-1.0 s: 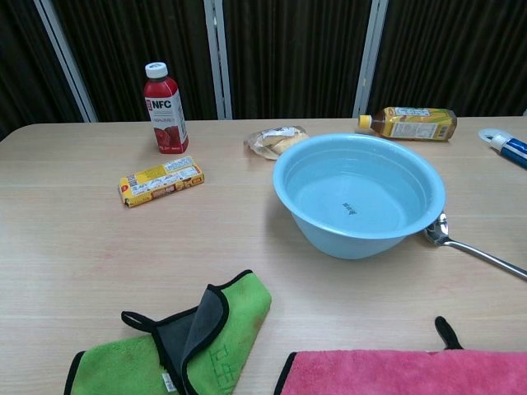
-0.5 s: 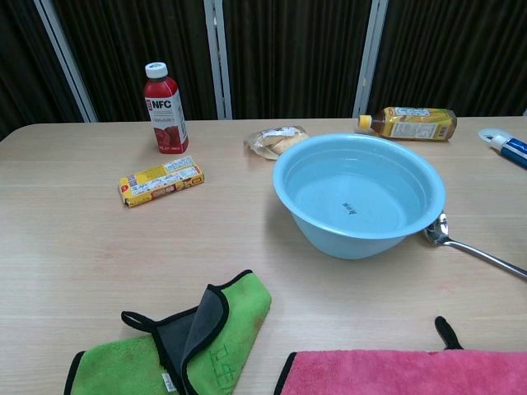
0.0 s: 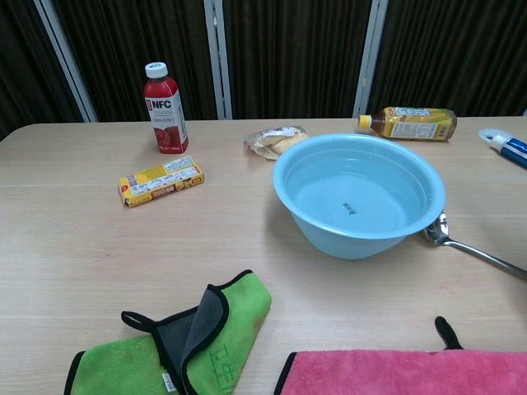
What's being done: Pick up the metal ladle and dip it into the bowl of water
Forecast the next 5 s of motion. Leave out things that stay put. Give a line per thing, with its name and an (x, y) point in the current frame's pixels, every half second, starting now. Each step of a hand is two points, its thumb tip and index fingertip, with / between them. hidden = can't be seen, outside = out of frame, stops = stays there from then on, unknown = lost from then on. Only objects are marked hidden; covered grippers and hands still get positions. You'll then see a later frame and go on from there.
metal ladle: (484, 255) (484, 255) (484, 255) (484, 255) (484, 255) (488, 259) (500, 263) (518, 268) (525, 273) (525, 273) (525, 267)
robot hand with orange fingertips: outside (525, 262)/(525, 228) (519, 276)/(511, 244) (511, 283)/(504, 253) (506, 281)/(500, 259) (508, 277)/(509, 267) (525, 278)/(525, 271) outside outside outside outside

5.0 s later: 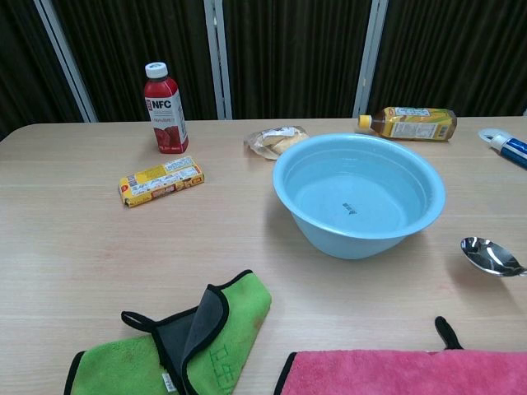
metal ladle: (525, 267) (525, 225) (523, 210) (498, 205) (451, 190) (424, 189) (422, 198) (410, 216) (408, 214) (403, 184) (412, 167)
robot hand with orange fingertips: outside outside outside outside (507, 180)/(512, 173) (458, 183)/(462, 176) (446, 194)/(450, 188) (429, 214)/(433, 208) (423, 214)/(427, 207) (430, 181)/(434, 174) (446, 163)/(450, 157)

